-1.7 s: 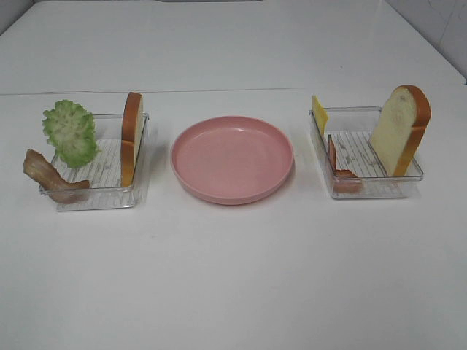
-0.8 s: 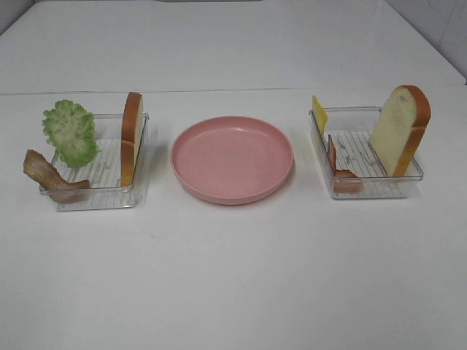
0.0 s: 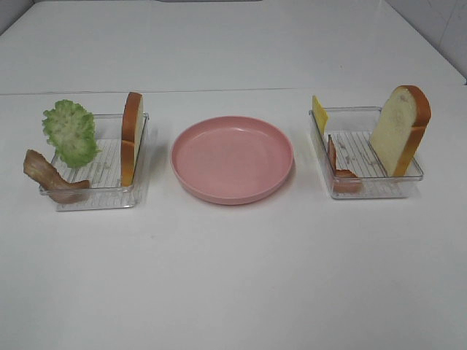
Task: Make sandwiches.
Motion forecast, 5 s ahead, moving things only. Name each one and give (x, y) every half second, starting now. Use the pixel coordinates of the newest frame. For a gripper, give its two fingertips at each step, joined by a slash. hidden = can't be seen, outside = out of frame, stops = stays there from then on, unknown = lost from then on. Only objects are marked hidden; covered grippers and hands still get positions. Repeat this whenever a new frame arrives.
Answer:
bread slice: (132, 139) (132, 139) (132, 139) (132, 139) (132, 139) (132, 139) (132, 139) (130, 140) (126, 141) (138, 117) (157, 97)
left gripper: outside outside outside outside (0, 79)/(8, 76) (43, 90)/(102, 92) (91, 109)/(146, 114) (104, 124)/(146, 129) (115, 121)/(130, 125) (123, 96)/(138, 100) (137, 76)/(153, 79)

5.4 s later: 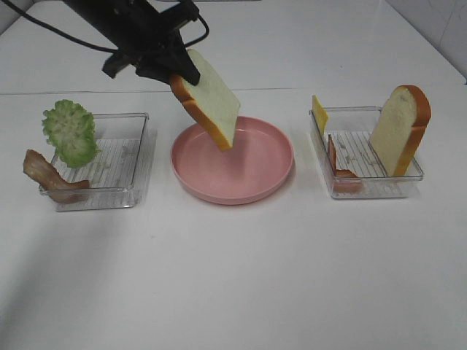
bread slice: (206, 99) (241, 119) (248, 134) (245, 143) (238, 148) (235, 151) (233, 154) stops
left gripper: (182, 85)/(198, 83) (217, 109)/(230, 104) (225, 125)/(238, 119) (223, 134)/(243, 124) (198, 138)/(235, 122) (146, 117)/(192, 107) (84, 88)/(136, 87) (25, 62)/(83, 71) (30, 95)/(83, 102) (52, 120)/(88, 126) (65, 124)/(78, 128)

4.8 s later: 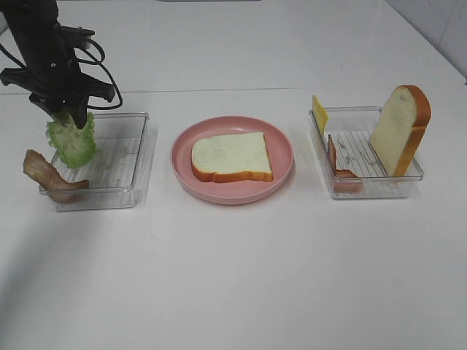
green lettuce leaf: (71, 136) (75, 135) (102, 108) (169, 55) (241, 73) (256, 118) (255, 118) (261, 129) (253, 142) (240, 149) (234, 152)
left gripper: (61, 123)/(81, 128) (71, 125)/(76, 126) (98, 97)/(102, 98) (163, 44)/(167, 42) (235, 66)/(239, 62) (252, 111)/(256, 107) (250, 110)/(255, 106) (256, 120)/(261, 116) (242, 135)/(247, 131) (228, 140)/(233, 137) (191, 122)/(225, 115)

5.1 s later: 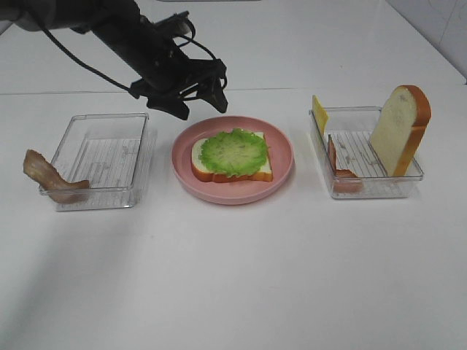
brown bacon strip: (53, 180) (53, 180) (53, 180) (53, 180) (53, 180) (54, 180) (54, 181) (61, 172) (95, 126) (128, 80) (184, 59)
left gripper: (186, 120)/(224, 112) (134, 72)/(177, 75) (71, 69)/(117, 74) (18, 89)/(69, 91) (0, 148)/(34, 149) (13, 157)/(38, 158) (25, 166)/(42, 167) (43, 164)/(52, 165) (80, 118)/(88, 117) (118, 72)/(124, 69) (174, 51)/(179, 47)

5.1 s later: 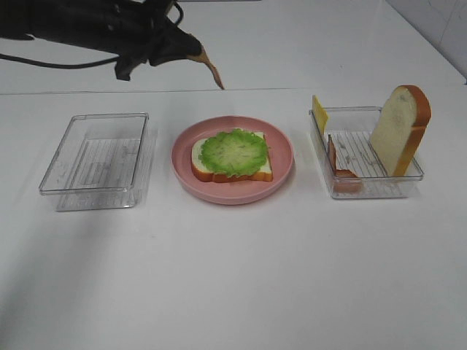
brown bacon strip: (207, 63) (261, 112) (269, 136) (252, 141) (236, 145) stops
left gripper: (196, 56)/(201, 52) (255, 102)/(260, 97) (266, 128)/(270, 123) (241, 136)/(248, 129) (216, 144)/(226, 136) (179, 126)/(216, 107) (93, 86)/(139, 75) (9, 66)/(69, 66) outside outside outside

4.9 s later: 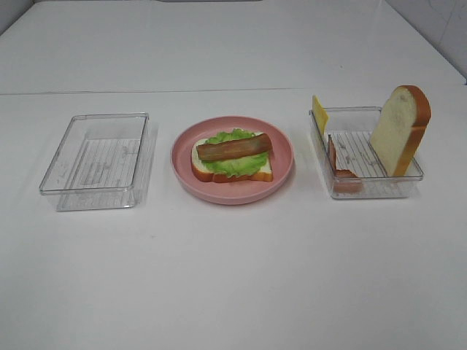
reddish bacon strip: (341, 169) (341, 169) (341, 169) (341, 169) (341, 169) (341, 169) (341, 169) (340, 168) (335, 157) (308, 136) (257, 118)
right gripper: outside outside outside outside (399, 86)/(448, 92) (334, 95)/(380, 101) (310, 142)/(343, 144) (318, 153)/(335, 153) (323, 138)/(332, 139) (308, 113)/(313, 115) (269, 90)/(274, 94)

